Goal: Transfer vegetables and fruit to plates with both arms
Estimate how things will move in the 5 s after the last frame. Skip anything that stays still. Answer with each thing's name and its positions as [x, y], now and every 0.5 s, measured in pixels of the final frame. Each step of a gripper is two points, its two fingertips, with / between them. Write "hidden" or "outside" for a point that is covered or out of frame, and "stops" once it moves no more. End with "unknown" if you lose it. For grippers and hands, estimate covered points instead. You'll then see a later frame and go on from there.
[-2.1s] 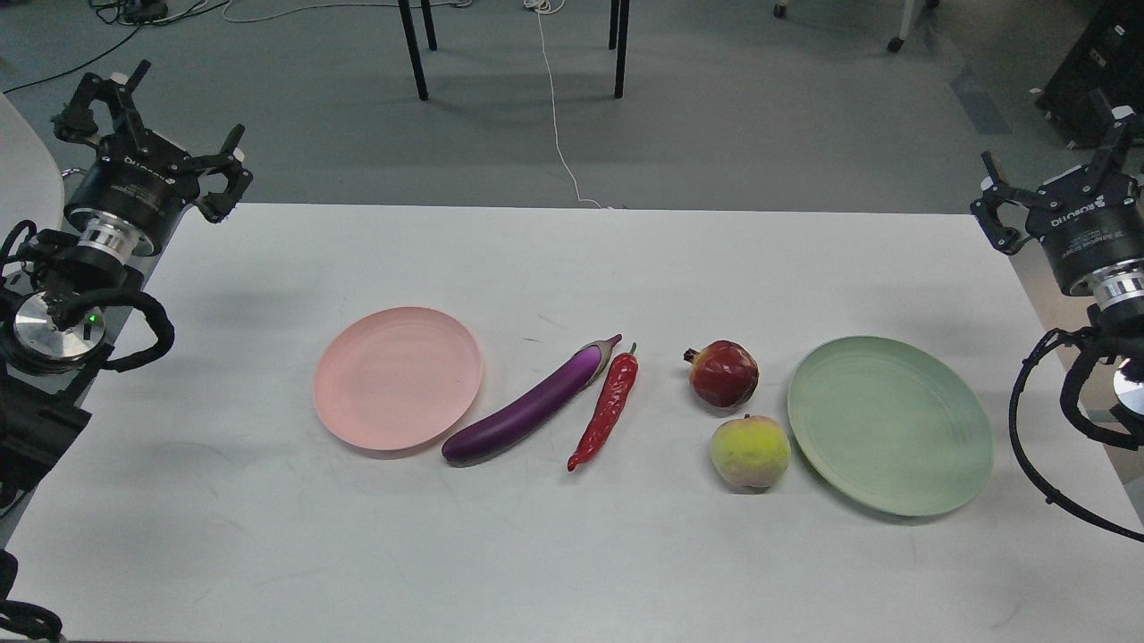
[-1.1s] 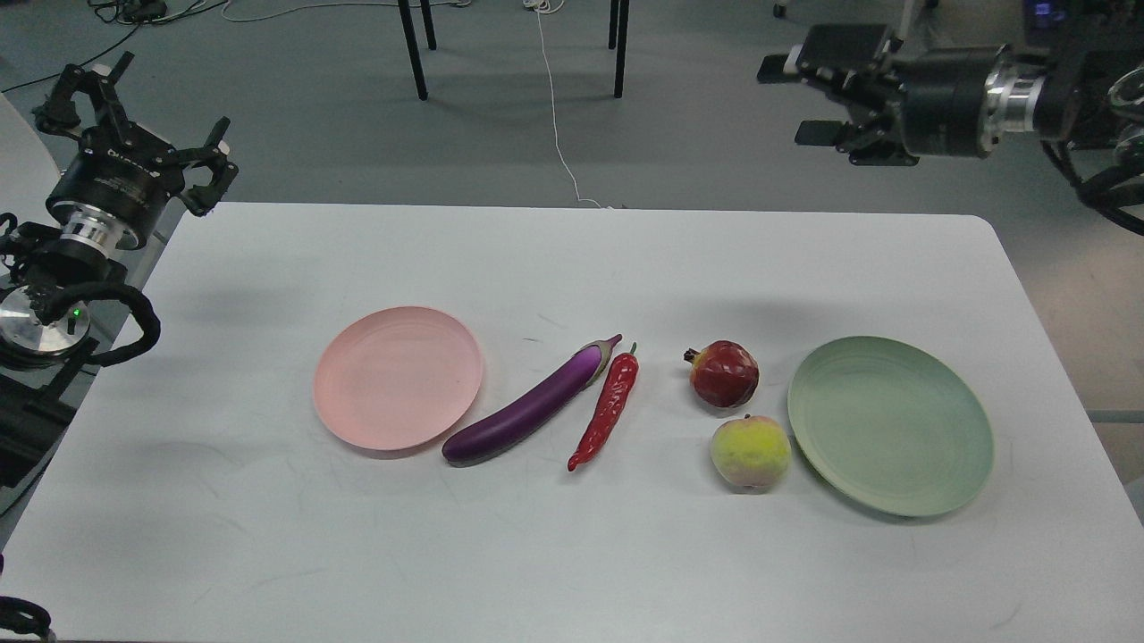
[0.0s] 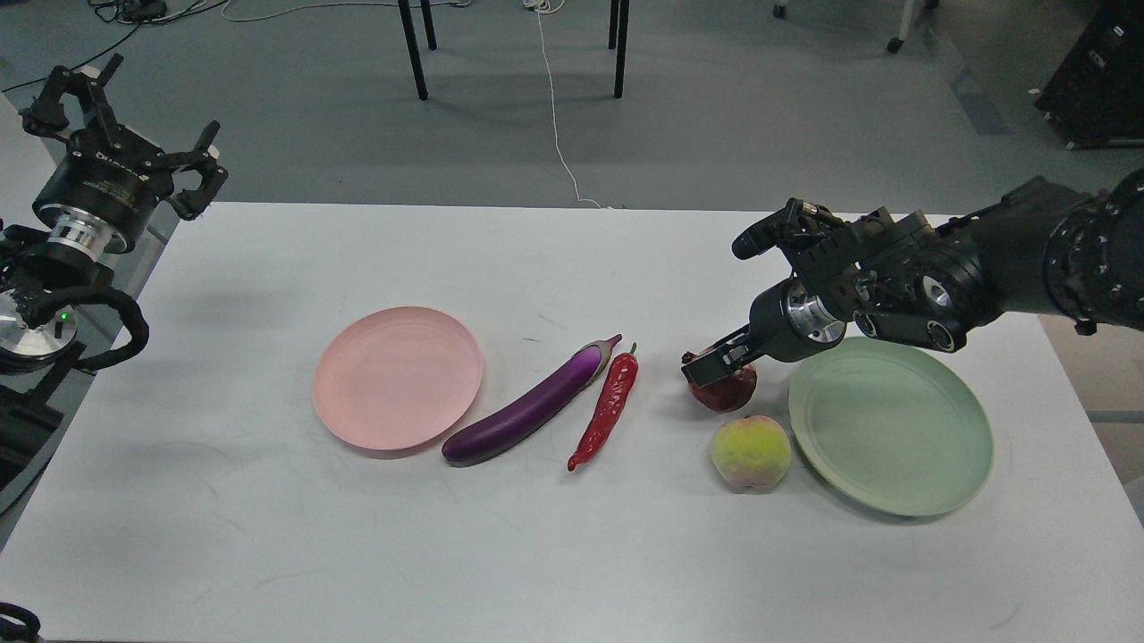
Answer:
dark red pomegranate: [720, 377] [741, 340] [795, 342] [854, 378] [913, 414] stops
yellow-green peach: [751, 452] [751, 452] [751, 452] [751, 452] [751, 452] [750, 453] [749, 449] [763, 412] [840, 421] stops
robot's left gripper: [122, 62]/[213, 121] [137, 67]/[224, 127] [116, 59]/[206, 120] [124, 63]/[213, 124] [120, 62]/[209, 123] [118, 57]/[208, 119] [112, 57]/[202, 119] [115, 59]/[205, 121] [122, 58]/[211, 120] [135, 41]/[223, 106] [315, 0]/[358, 92]
robot's right gripper: [689, 375]/[734, 347] [709, 362]/[733, 346] [847, 358]/[879, 344] [871, 419]/[918, 399] [865, 339]/[920, 319] [731, 411]/[777, 384] [729, 463]/[760, 439] [745, 393]/[773, 374] [820, 426]/[865, 400] [818, 409]/[869, 384] [810, 176]/[855, 203]

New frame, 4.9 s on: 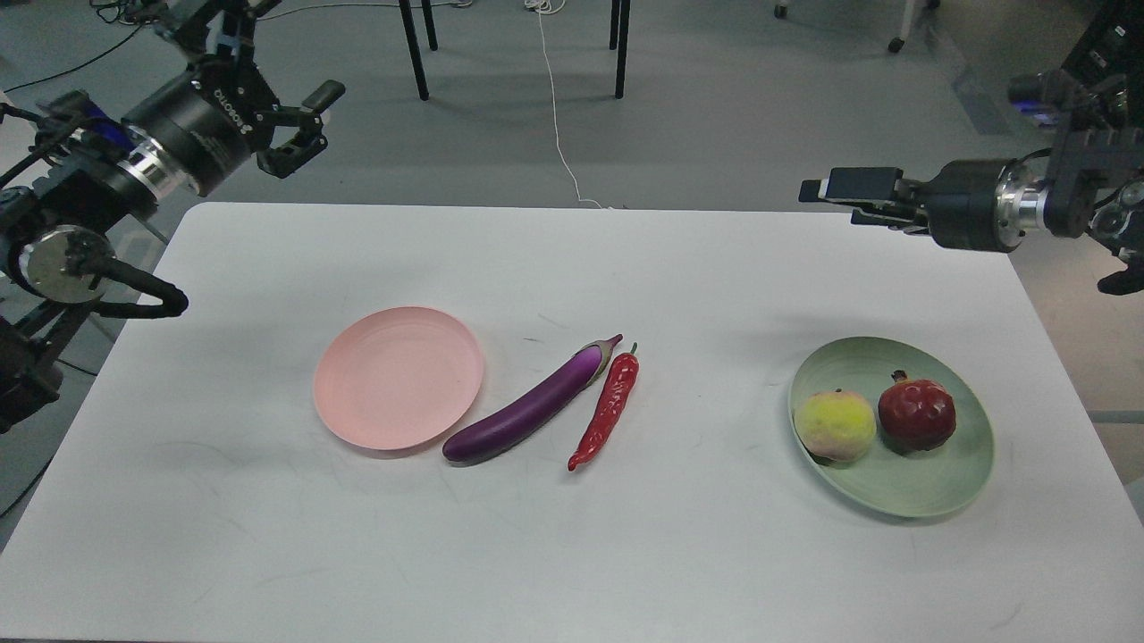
purple eggplant: [531, 407] [531, 407] [531, 407] [531, 406] [536, 386] [480, 343] [381, 372] [387, 386] stops
robot's left gripper: outside/[333, 83] [546, 182]/[503, 202] [588, 369]/[546, 321] [570, 407]/[545, 375] [562, 394]/[556, 387] [500, 312]/[491, 305] [417, 368]/[377, 344] [492, 330]/[446, 298] [635, 402]/[604, 363] [625, 418]/[594, 381] [624, 421]/[613, 408]
robot's right gripper: [800, 202]/[848, 222] [917, 50]/[901, 126] [1101, 99]/[1023, 170] [1109, 140]/[1028, 205] [1119, 132]/[1036, 197] [1136, 123]/[1049, 190] [1124, 114]/[1038, 182] outside/[1063, 184] outside/[1110, 222] stops

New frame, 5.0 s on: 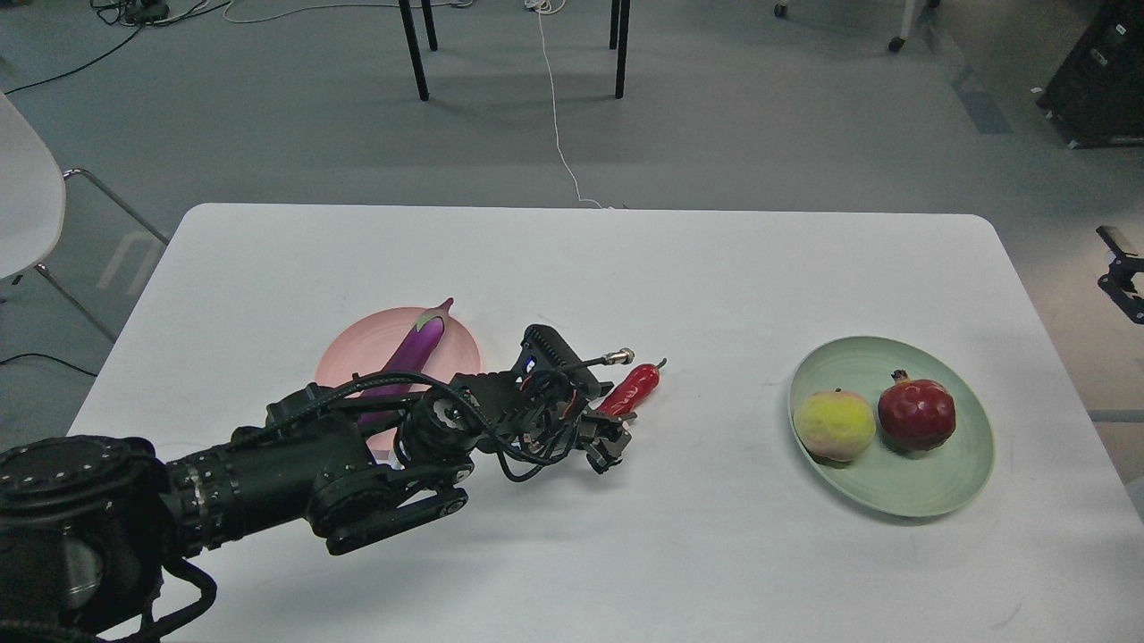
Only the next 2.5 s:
red chili pepper: [608, 409] [611, 373] [428, 366] [431, 396] stops
robot's left gripper: [624, 421]/[612, 406] [621, 384]/[613, 373] [446, 391]/[418, 354] [450, 385]/[401, 337] [425, 171]/[396, 220] [292, 40]/[357, 110]
robot's right gripper: outside/[1109, 224] outside/[1116, 216] outside/[1111, 217] outside/[1128, 211] outside/[1140, 121] [1113, 90]/[1011, 144]

